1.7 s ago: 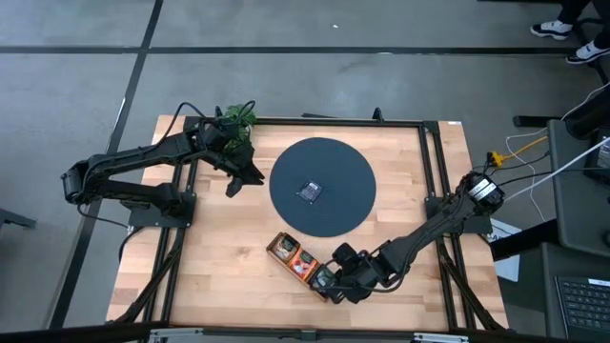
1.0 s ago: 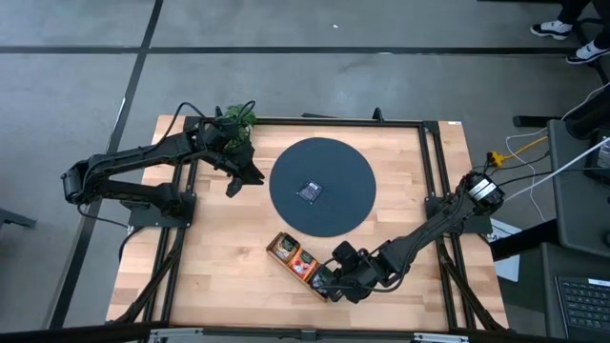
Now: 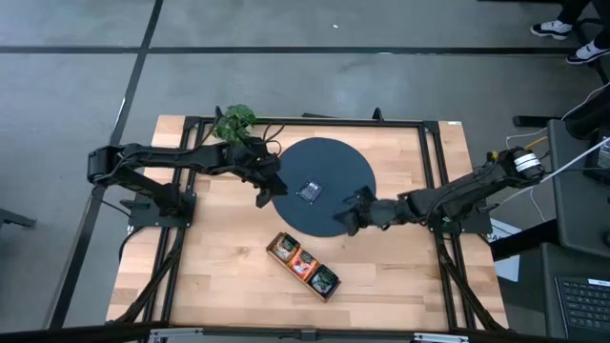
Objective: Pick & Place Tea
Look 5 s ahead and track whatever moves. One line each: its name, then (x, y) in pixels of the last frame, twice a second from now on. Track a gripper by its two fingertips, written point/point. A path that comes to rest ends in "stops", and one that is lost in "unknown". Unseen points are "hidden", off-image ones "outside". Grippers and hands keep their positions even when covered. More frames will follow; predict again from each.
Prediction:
robot's left gripper: (287, 189)/(288, 194) (292, 175)/(294, 177) (297, 174)/(300, 177) (303, 179)/(306, 182) (301, 190)/(302, 190) (301, 197)/(302, 197) stops
robot's right gripper: (333, 219)/(334, 218) (337, 200)/(337, 200) (337, 193)/(338, 192) (338, 186)/(339, 186) (335, 187)/(336, 187) (333, 188)/(334, 188) (328, 193)/(335, 194) (315, 191)/(320, 192) (318, 196)/(323, 196) stops

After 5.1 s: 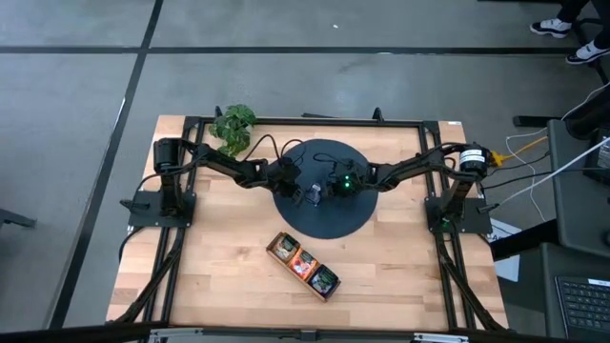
dark blue tea packet: (314, 195) (313, 195) (313, 195) (322, 179) (335, 161) (334, 152) (330, 152) (327, 154) (324, 156) (322, 159) (319, 163)
robot's left gripper: (301, 199)/(301, 199) (301, 199)/(301, 199) (300, 204)/(300, 204) (299, 191)/(304, 190) (317, 152)/(318, 143) (318, 142)/(318, 134) (320, 149)/(320, 142) (321, 152)/(321, 145) (322, 157)/(323, 150) stops
robot's right gripper: (319, 193)/(325, 193) (315, 192)/(320, 192) (318, 194)/(318, 194) (328, 180)/(328, 180) (339, 162)/(339, 162) (340, 154)/(340, 154) (334, 156)/(334, 155) (332, 157)/(332, 157) (326, 164)/(326, 164) (326, 163)/(326, 162) (329, 170)/(331, 164)

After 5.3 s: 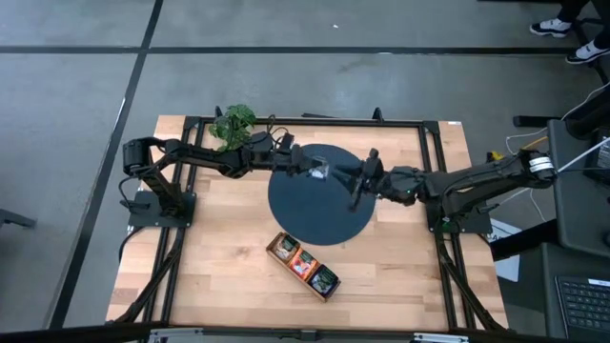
dark blue tea packet: (318, 169) (320, 182) (322, 183) (323, 185) (322, 186) (322, 190) (324, 198) (328, 216) (330, 240) (325, 269) (323, 282)
robot's left gripper: (322, 163)/(322, 163) (323, 178)/(323, 178) (323, 184)/(323, 184) (328, 181)/(328, 181) (326, 183)/(326, 184) (326, 183)/(326, 184) (326, 179)/(326, 182) (322, 167)/(323, 172) (314, 181)/(314, 184) (313, 198)/(312, 203) (315, 206)/(314, 211)
robot's right gripper: (332, 171)/(335, 165) (331, 189)/(333, 185) (333, 187)/(335, 183) (332, 183)/(332, 182) (332, 183)/(332, 183) (334, 185)/(334, 185) (335, 192)/(335, 192) (339, 213)/(339, 213) (334, 239)/(334, 239) (330, 274)/(330, 274) (334, 279)/(334, 279)

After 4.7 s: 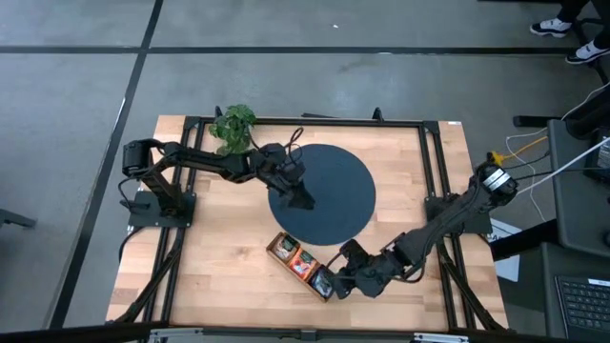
robot's right gripper: (331, 282)/(331, 282) (336, 276)/(336, 276) (332, 269)/(333, 268) (334, 273)/(334, 273) (331, 275)/(335, 272) (318, 274)/(321, 270) (345, 259)/(343, 254) (376, 247)/(371, 242) (381, 246)/(376, 240) (385, 243)/(381, 237) (390, 237)/(386, 231)

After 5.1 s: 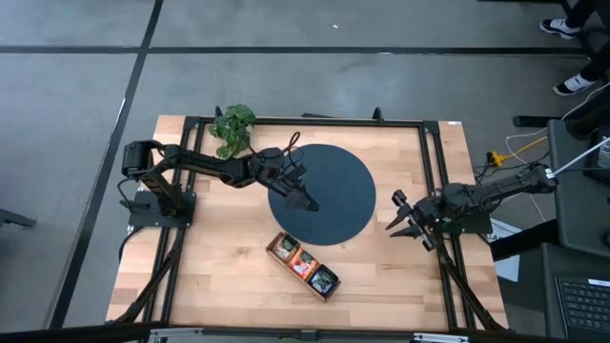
robot's left gripper: (318, 207)/(318, 209) (318, 207)/(318, 210) (319, 207)/(318, 210) (318, 211)/(317, 215) (317, 214)/(316, 218) (318, 213)/(316, 218) (316, 222)/(313, 228) (281, 224)/(276, 231) (256, 217)/(251, 225) (250, 198)/(246, 207) (241, 191)/(238, 200)
robot's right gripper: (390, 236)/(386, 230) (391, 226)/(388, 220) (390, 225)/(388, 219) (395, 225)/(391, 219) (392, 228)/(389, 221) (391, 225)/(388, 219) (387, 213)/(385, 207) stops

